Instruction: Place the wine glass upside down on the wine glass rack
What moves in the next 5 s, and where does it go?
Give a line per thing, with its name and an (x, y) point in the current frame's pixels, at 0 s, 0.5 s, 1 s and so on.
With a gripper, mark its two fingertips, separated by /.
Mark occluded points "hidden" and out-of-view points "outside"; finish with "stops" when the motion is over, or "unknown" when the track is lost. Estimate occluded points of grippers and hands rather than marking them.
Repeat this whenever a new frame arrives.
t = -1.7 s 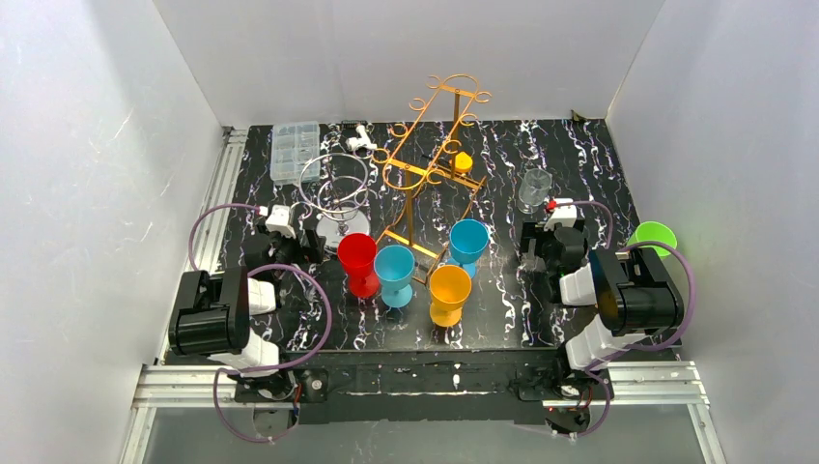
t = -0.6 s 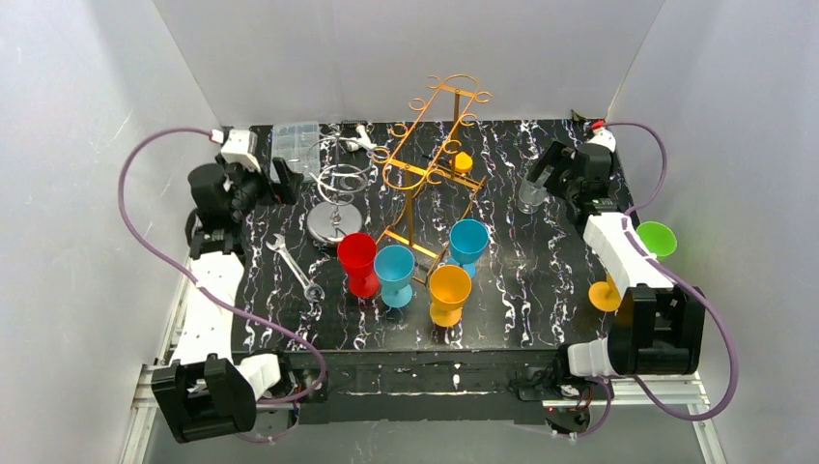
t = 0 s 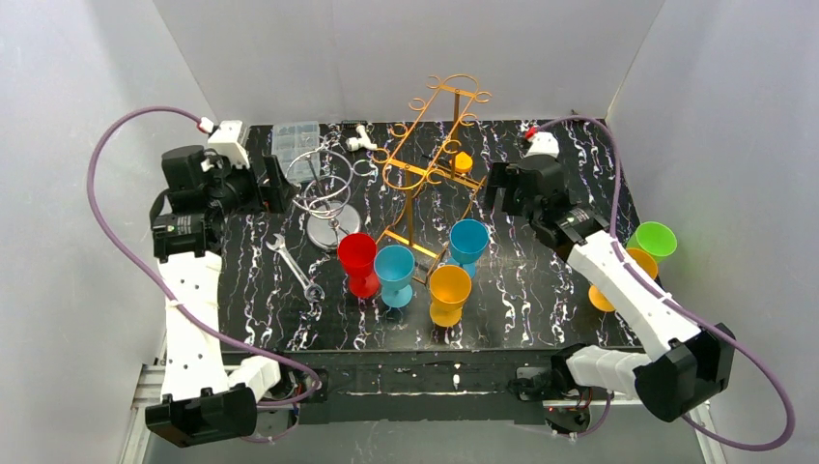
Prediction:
orange plastic wine glass: (448, 295) (448, 295) (448, 295) (448, 295) (451, 298) (435, 264) (412, 212) (386, 150) (350, 122) (314, 147) (301, 174)
robot's left gripper: (255, 186)/(294, 190) (273, 182)/(307, 191) (287, 211)/(317, 226) (293, 212)/(320, 229) (299, 211)/(324, 226) (305, 190)/(325, 202) (311, 152)/(315, 165) (299, 128)/(305, 136) (300, 125)/(304, 104) (296, 106)/(297, 101) (296, 110)/(298, 105)
robot's right gripper: (489, 191)/(528, 195) (472, 215)/(514, 209) (464, 266)/(499, 253) (462, 283)/(489, 273) (470, 291)/(474, 289) (473, 266)/(473, 266) (429, 208)/(429, 208) (432, 116)/(433, 116) (374, 107)/(374, 107) (360, 131)/(360, 131) (333, 183)/(333, 182)

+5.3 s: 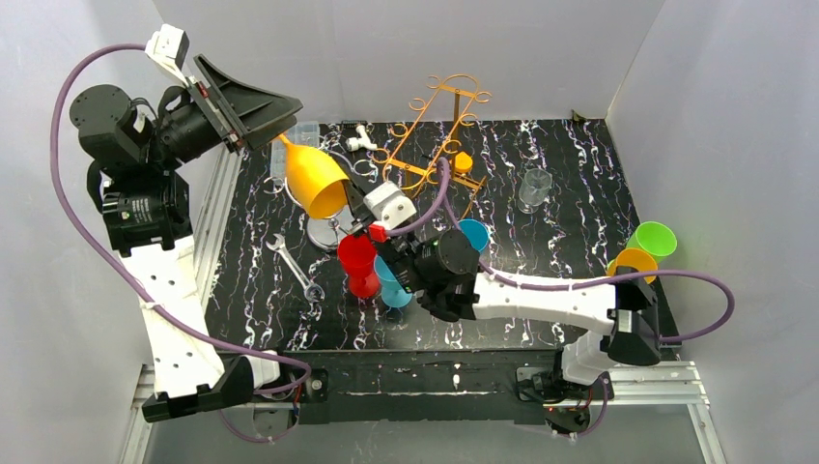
orange plastic wine glass: (307, 169) (310, 142) (300, 153) (296, 171) (292, 191) (295, 218) (293, 200) (294, 188) (294, 188) (339, 175) (412, 151)
robot's left gripper: (294, 116)/(301, 106) (290, 119)/(297, 108) (291, 107)/(291, 106) (290, 100)/(290, 100) (304, 181)/(305, 183) (307, 196)/(307, 198) (304, 175)/(304, 176) (304, 162)/(304, 163) (299, 148)/(309, 177) (293, 135)/(314, 186) (282, 127)/(311, 168)
robot's right gripper: (339, 165)/(339, 165) (345, 145)/(345, 145) (327, 159)/(333, 156) (321, 224)/(360, 179) (348, 187)/(378, 143) (332, 227)/(340, 181) (316, 237)/(314, 194) (296, 253)/(289, 213) (290, 249)/(286, 218) (331, 223)/(338, 187) (418, 174)/(446, 152)

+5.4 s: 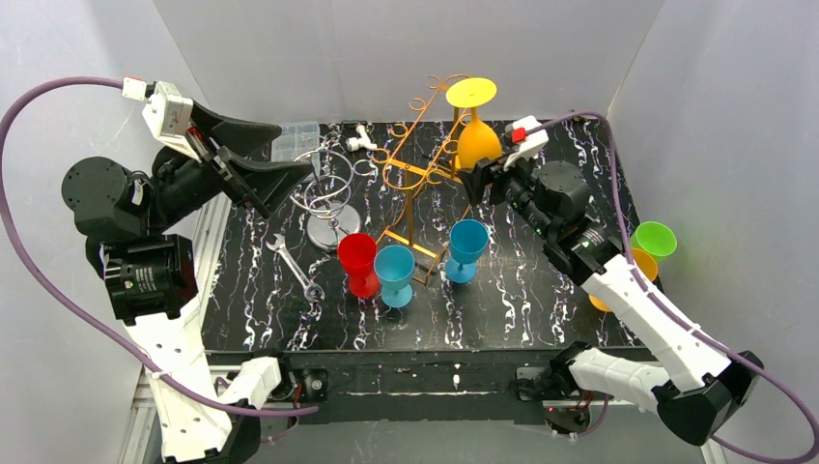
orange plastic wine glass: (476, 131) (478, 147) (474, 168) (458, 187) (448, 196) (440, 194) (433, 193) stops
blue plastic wine glass: (467, 249) (467, 249) (467, 249) (467, 249) (467, 249) (467, 249) (467, 249) (467, 249) (469, 246) (476, 232) (495, 195)
robot's left gripper: (280, 127)/(311, 162) (280, 127)/(311, 163) (281, 129)/(311, 163) (282, 128)/(311, 162) (283, 128)/(311, 161) (285, 130)/(312, 164) (285, 131)/(312, 166) (285, 135)/(313, 170) (287, 140)/(315, 177) (289, 144)/(315, 179) (296, 146)/(313, 173)
robot's right gripper: (459, 171)/(489, 158) (475, 178)/(506, 168) (460, 208)/(485, 193) (443, 230)/(465, 212) (441, 233)/(464, 216) (432, 236)/(460, 215) (445, 225)/(476, 204) (468, 240)/(503, 226) (472, 234)/(493, 229) (487, 240)/(487, 240) (532, 173)/(532, 173)

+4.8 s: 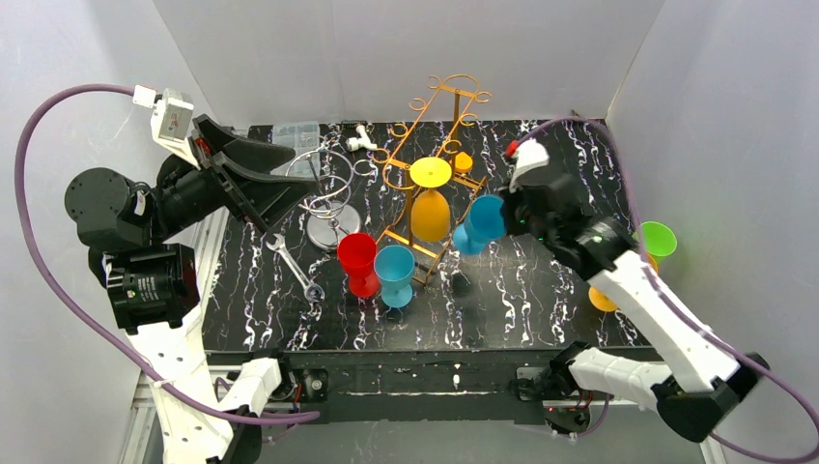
blue plastic wine glass: (481, 223) (478, 158) (445, 112) (364, 123) (305, 131) (297, 131) (289, 132) (288, 129) (285, 148) (281, 182) (280, 190)
robot's left gripper: (293, 149)/(316, 180) (297, 141)/(309, 162) (295, 123)/(299, 120) (298, 91)/(300, 66) (291, 89)/(293, 66) (285, 97)/(287, 75) (289, 103)/(288, 82) (284, 90)/(284, 89) (285, 94)/(286, 95) (293, 152)/(295, 154) (296, 153)/(297, 155)
robot's right gripper: (503, 211)/(503, 211) (559, 138)/(559, 138) (478, 82)/(478, 82) (366, 104)/(366, 104) (351, 114)/(351, 114) (371, 99)/(371, 99) (318, 134)/(318, 134) (311, 180)/(333, 158) (333, 242)/(367, 191) (343, 206)/(364, 163) (316, 247)/(317, 203)

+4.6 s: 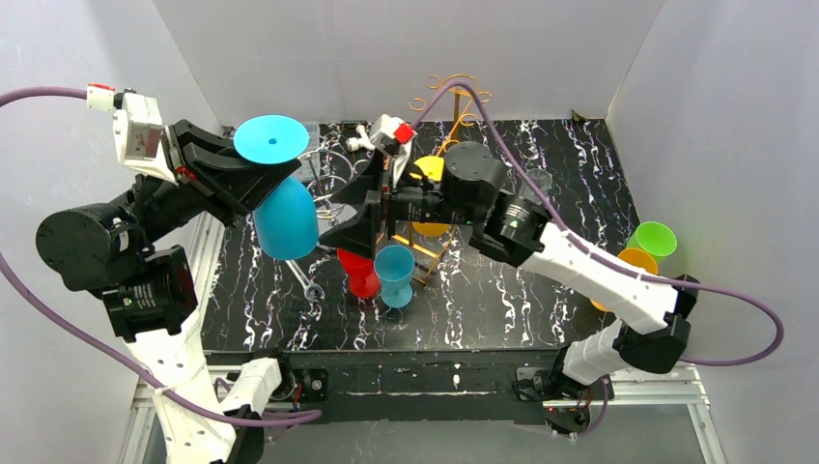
blue plastic wine glass: (280, 190) (279, 190) (277, 191) (280, 190) (322, 173) (424, 147) (481, 143) (479, 159) (471, 168) (468, 171) (464, 174)
robot's left gripper: (295, 152)/(296, 154) (296, 153)/(297, 155) (297, 152)/(298, 155) (294, 150)/(295, 152) (281, 127)/(307, 175) (283, 125)/(307, 164) stops
robot's right gripper: (319, 238)/(332, 198) (307, 246)/(303, 202) (278, 249)/(271, 209) (265, 244)/(258, 209) (314, 206)/(320, 169) (436, 162)/(467, 140) (471, 180)/(507, 166) (462, 193)/(494, 178) (457, 194)/(488, 179) (456, 201)/(486, 184) (452, 202)/(482, 187)

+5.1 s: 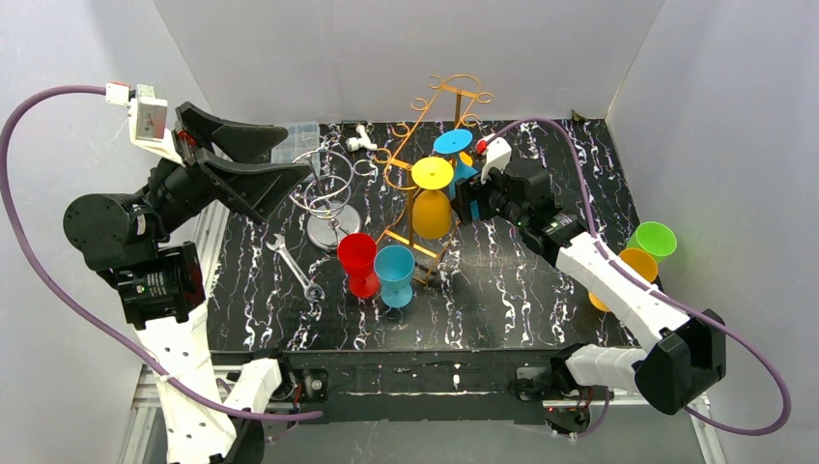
orange plastic wine glass: (433, 197) (435, 197) (447, 190) (455, 184) stops
blue plastic wine glass: (463, 174) (465, 162) (475, 149) (484, 149) (480, 153) (467, 155) stops
gold wire wine glass rack: (431, 177) (433, 176) (439, 171) stops
robot's right gripper: (452, 202)/(482, 187) (452, 193)/(483, 178) (470, 176)/(503, 162) (478, 185)/(511, 170) (473, 187)/(507, 173) (481, 172)/(520, 159) (504, 143)/(549, 136) (551, 190)/(591, 203) (539, 181)/(570, 191) (545, 179)/(565, 188) (546, 192)/(552, 194)

